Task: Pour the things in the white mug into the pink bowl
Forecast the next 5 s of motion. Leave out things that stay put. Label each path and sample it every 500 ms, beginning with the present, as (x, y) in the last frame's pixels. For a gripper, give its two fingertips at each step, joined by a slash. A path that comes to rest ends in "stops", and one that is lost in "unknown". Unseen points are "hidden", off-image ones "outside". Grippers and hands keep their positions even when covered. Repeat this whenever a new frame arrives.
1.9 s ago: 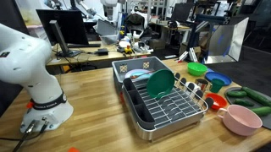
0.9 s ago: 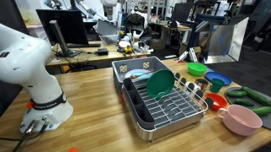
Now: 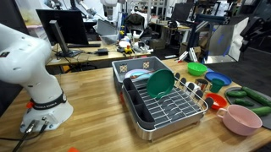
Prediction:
gripper: outside/(243, 51) (249, 72)/(225, 63) (247, 74)/(224, 65) (241, 74)/(220, 64) (229, 82)/(214, 71) (225, 82)/(212, 71) (221, 82)/(211, 72) (214, 88)/(205, 78) (209, 91)/(201, 82) (207, 92)/(199, 83) (206, 93)/(198, 84)

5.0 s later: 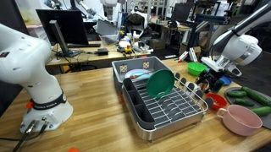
white mug: (192, 89) (192, 89) (192, 89) (192, 89) (192, 88) (194, 86) (202, 83) (221, 87) (241, 93) (258, 84) (263, 88)
gripper: (206, 93)/(198, 84) (204, 93)/(196, 85) (202, 92)/(196, 86) (199, 91)/(198, 89) (199, 89)/(198, 88) (201, 86)/(201, 85) (211, 83)/(210, 82) (227, 81)/(226, 80) (251, 90)/(250, 88) outside/(269, 75) outside

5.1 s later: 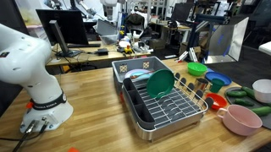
white mug: (264, 90) (266, 92) (269, 93) (269, 95) (268, 98) (263, 102) (260, 104) (261, 106) (266, 109) (264, 107) (262, 105)
gripper: outside outside outside outside outside outside/(269, 93) (269, 95)/(266, 94) (269, 96)/(267, 95) outside outside/(268, 93) (267, 95)/(264, 95)

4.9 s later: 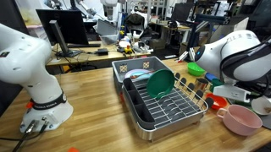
white mug: (263, 105) (261, 105) (259, 105) (257, 101) (259, 100) (261, 100) stops
gripper: (268, 95)/(266, 95) (265, 95)/(263, 95) (264, 95)/(262, 95) (260, 91)/(258, 91) (257, 90)/(255, 90) (257, 90)/(255, 90) (257, 90)/(254, 90) (256, 91)/(254, 90) (257, 92)/(255, 91) (259, 93)/(257, 92) (258, 89)/(255, 89)

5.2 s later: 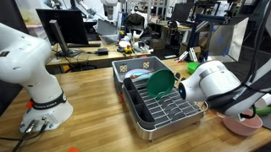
white mug: (263, 100) (262, 100) (262, 100) (260, 103) (257, 107) (250, 104) (230, 91) (213, 81) (205, 79) (202, 81) (201, 81)
gripper: (258, 89)/(255, 88) (257, 88)/(255, 88) (258, 88)/(256, 88) (260, 93)/(258, 92) (258, 98)/(255, 97) (255, 95)/(253, 94) (239, 86)/(238, 85) (221, 76)/(220, 75) (211, 81)/(210, 80) (211, 80)/(210, 79) (209, 81)/(208, 80)

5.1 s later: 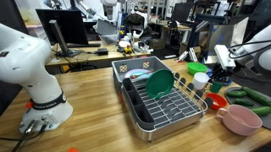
white mug: (200, 81) (202, 80) (204, 84) (202, 83) (201, 82) (199, 84) (197, 90) stops
gripper: (209, 81)/(208, 80) (210, 79)/(210, 78) (213, 83)/(212, 81) (212, 83)/(211, 82) (210, 82)/(209, 81) (208, 85)/(208, 84) (206, 91)/(205, 90) (206, 92)/(204, 88) (210, 90)/(205, 81) (215, 91)/(210, 80) (230, 100)/(224, 86)

